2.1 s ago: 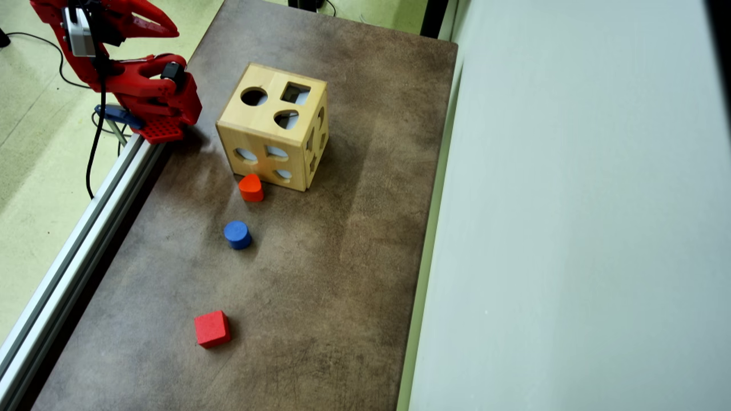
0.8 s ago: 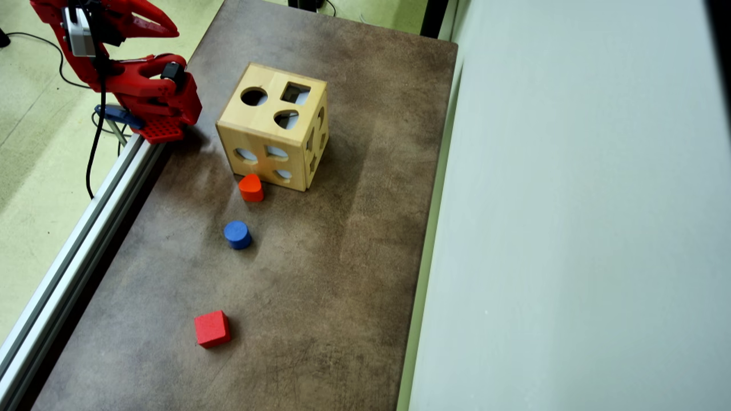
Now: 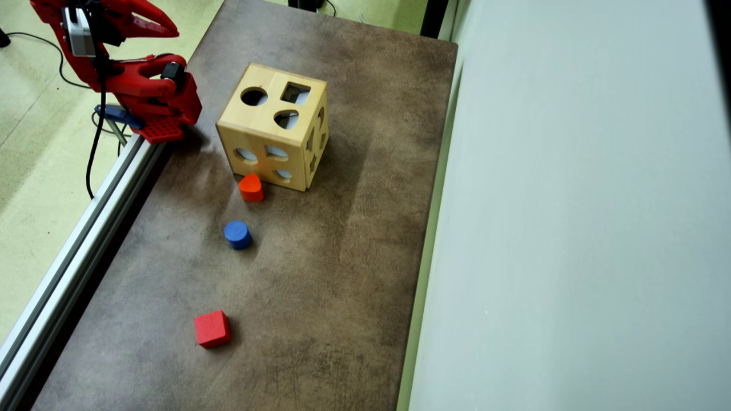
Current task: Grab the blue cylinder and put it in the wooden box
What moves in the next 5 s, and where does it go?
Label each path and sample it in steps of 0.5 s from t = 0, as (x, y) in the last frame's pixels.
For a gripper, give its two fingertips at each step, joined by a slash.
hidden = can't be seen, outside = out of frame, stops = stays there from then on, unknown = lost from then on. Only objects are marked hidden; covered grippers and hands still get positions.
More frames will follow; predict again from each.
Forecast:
gripper: (184, 31)/(184, 31) (185, 30)/(185, 30) (206, 42)/(203, 46) (220, 83)/(211, 84) (224, 155)/(214, 153) (218, 191)/(209, 185) (222, 200)/(200, 190) (223, 226)/(202, 216) (224, 227)/(203, 216) (225, 225)/(205, 214) (230, 223)/(210, 212)

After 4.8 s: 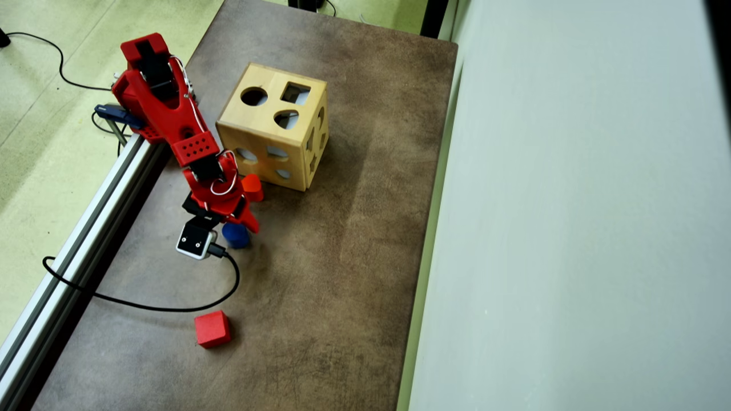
blue cylinder: (236, 234) (236, 234) (239, 237) (239, 237) (239, 237) (235, 237) (231, 235) (235, 201) (242, 159) (249, 117) (251, 94)
gripper: (230, 223)/(210, 212) (230, 223)/(210, 212) (234, 229)/(213, 219) (234, 229)/(212, 221) (229, 231)/(208, 221) (223, 233)/(203, 222) (224, 233)/(210, 225) (224, 234)/(210, 227) (242, 187)/(226, 183) (247, 120)/(230, 118) (243, 96)/(225, 97)

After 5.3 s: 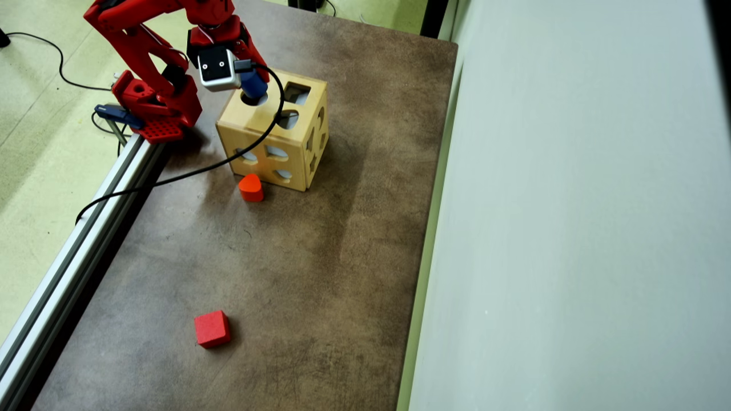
gripper: (248, 87)/(231, 89) (243, 90)/(225, 91) (243, 90)/(226, 91) (243, 90)/(219, 91) (244, 82)/(219, 86) (219, 38)/(203, 55) (176, 11)/(174, 37) (170, 11)/(172, 23) (182, 32)/(182, 33) stops

